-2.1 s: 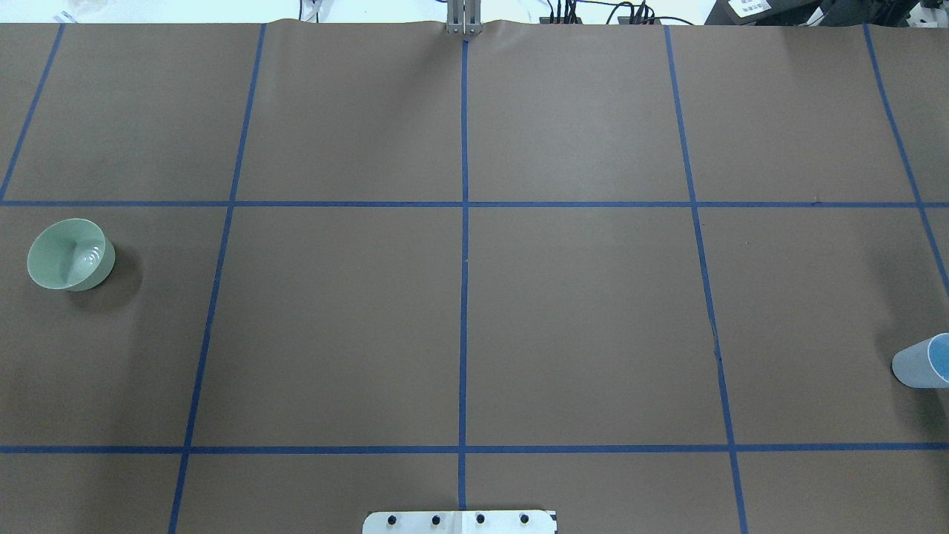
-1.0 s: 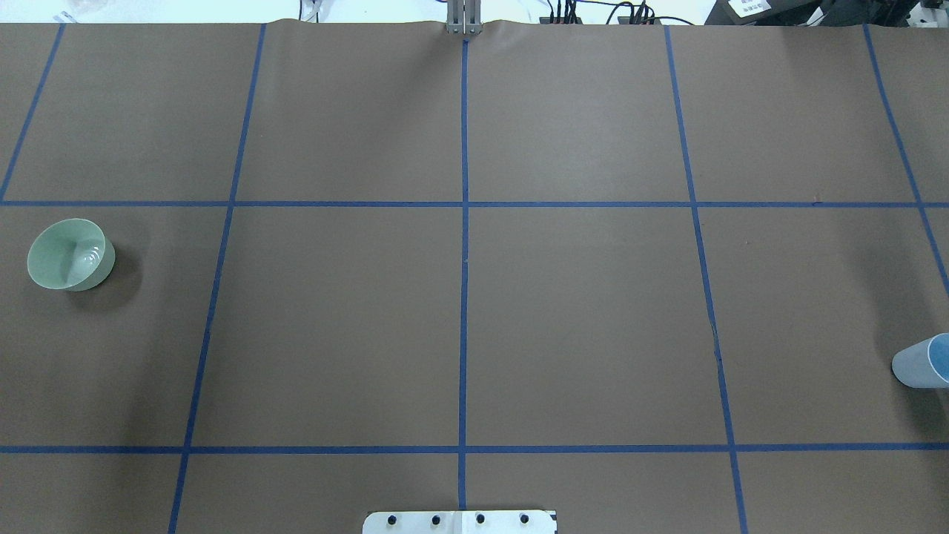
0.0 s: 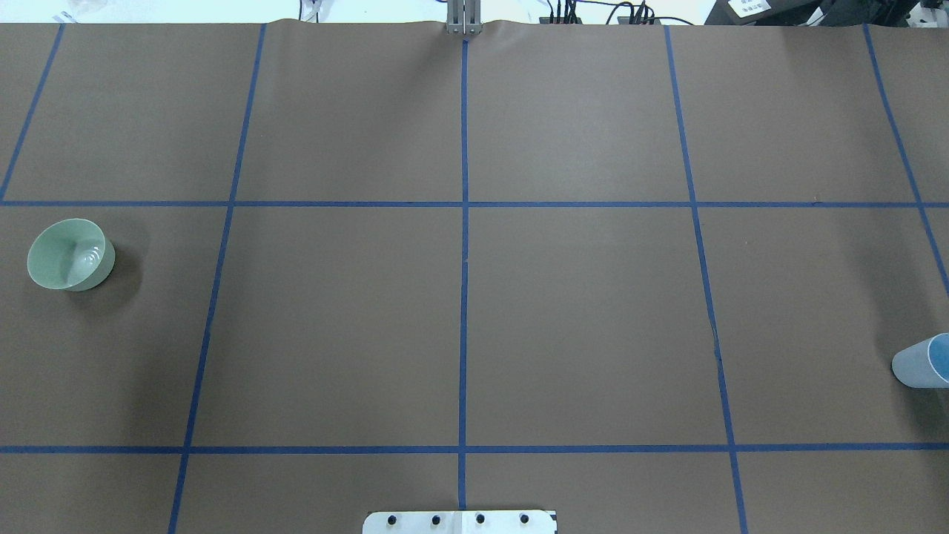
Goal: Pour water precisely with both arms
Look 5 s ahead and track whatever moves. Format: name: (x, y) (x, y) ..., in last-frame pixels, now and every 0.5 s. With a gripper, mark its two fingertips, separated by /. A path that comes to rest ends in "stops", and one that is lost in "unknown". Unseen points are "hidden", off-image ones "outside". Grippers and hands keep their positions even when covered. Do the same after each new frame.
pale green bowl: (71, 254) (71, 254) (71, 254) (72, 254) (81, 253) (134, 225) (235, 213) (381, 243) (463, 276) (470, 285) (470, 285)
robot's left gripper: outside outside outside/(32, 241) (24, 246)/(56, 254) (51, 244)/(54, 245) (100, 215)/(101, 215) (204, 200)/(205, 200) (353, 240)/(354, 240) (434, 274)/(435, 274) (433, 278)/(439, 278) (392, 247)/(443, 251)

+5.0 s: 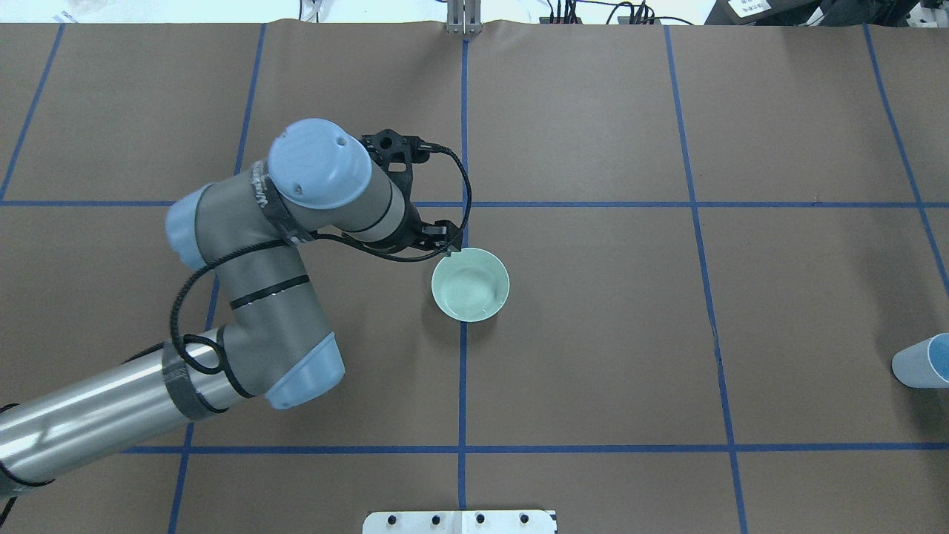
robot's left gripper: (395, 248)/(446, 252) (257, 213)/(316, 228) (45, 146)/(101, 178) outside outside stops
robot's right gripper: outside outside outside (942, 273)/outside (878, 289)/outside (854, 311)/(917, 346) (882, 322)/(942, 361) (898, 342)/outside (908, 355)/outside stops

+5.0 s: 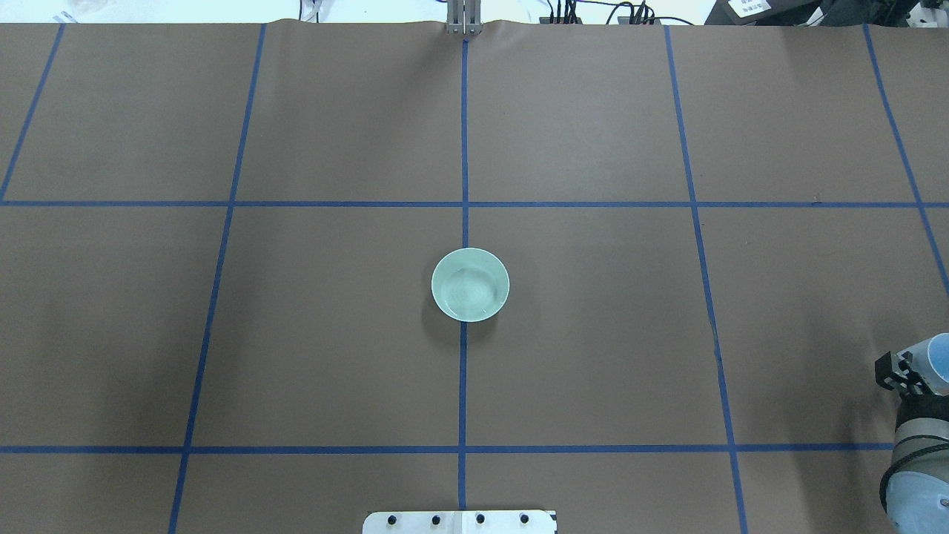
light blue cup: (925, 362) (925, 362) (930, 357) (935, 352) (940, 346) (939, 299) (937, 253) (895, 221) (839, 194) (777, 180) (690, 191)
robot's right gripper: (906, 358)/outside (910, 356)/outside (918, 353)/outside (930, 343)/outside (937, 335)/outside outside (929, 253)/outside (890, 193)/(940, 213) (816, 174)/(866, 184) (743, 179)/(790, 174) (657, 191)/(698, 176)

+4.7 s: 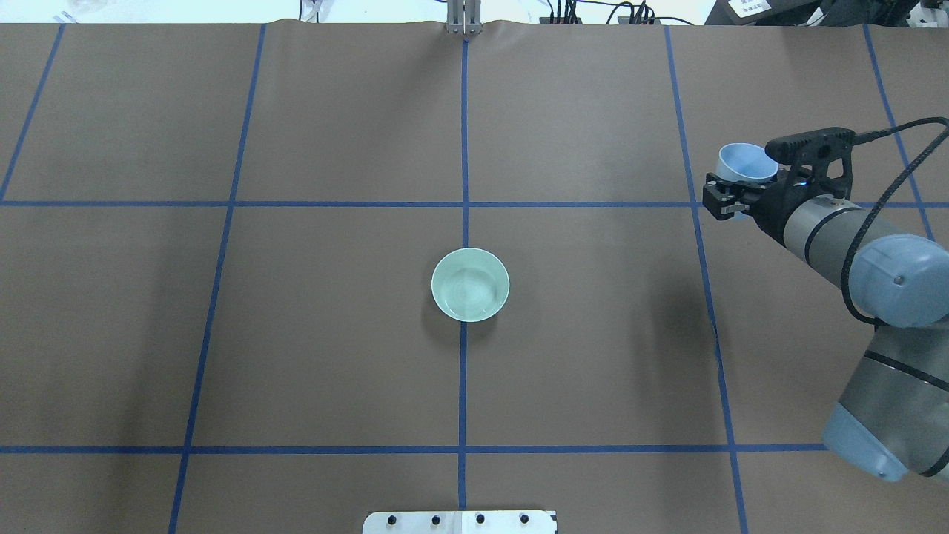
light blue cup: (744, 177) (654, 200) (607, 225) (566, 251) (526, 276) (510, 288) (507, 298) (507, 308) (506, 314) (504, 317) (497, 308)
robot's right gripper: (707, 180)/(752, 171) (620, 208)/(659, 189) (543, 256)/(575, 227) (507, 292)/(535, 261) (495, 297)/(524, 265) (492, 300)/(522, 267) (491, 309)/(521, 275) (487, 318)/(518, 285) (487, 329)/(518, 296) (485, 331)/(516, 297) (474, 323)/(508, 292)

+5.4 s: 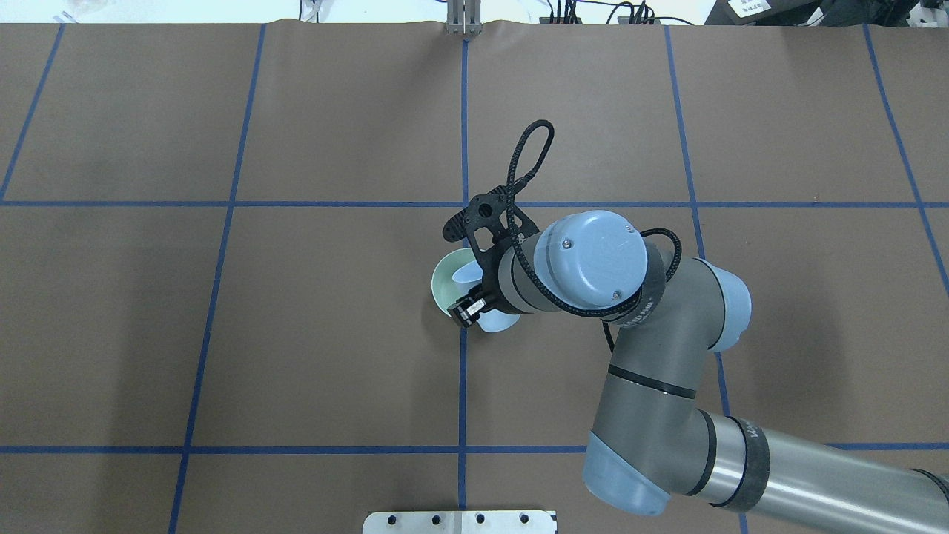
light blue cup: (488, 295) (505, 247) (579, 223) (663, 202) (747, 182) (809, 187) (817, 206) (801, 218) (789, 221) stops
robot's right gripper: (462, 305)/(498, 278) (477, 251)/(520, 236) (533, 212)/(577, 204) (624, 176)/(670, 175) (715, 167)/(761, 172) (785, 178)/(830, 186) (786, 203)/(829, 208) (774, 213)/(816, 217) (759, 209)/(809, 215) (763, 197)/(819, 202) (781, 166)/(841, 169)

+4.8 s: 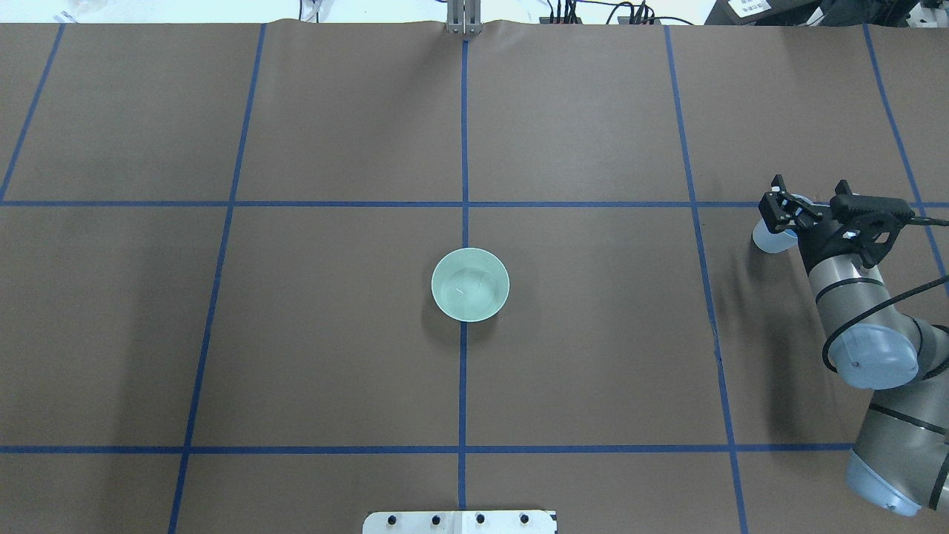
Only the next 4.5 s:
robot's left gripper: outside outside outside outside outside/(41, 142) (118, 160)/(170, 161) (238, 212)/(288, 214) (327, 264)/(383, 263) (406, 285)/(462, 281) (418, 287)/(463, 284)
robot's right gripper: (777, 177)/(836, 181) (792, 149)/(851, 149) (859, 148)/(919, 140) outside outside outside outside stops

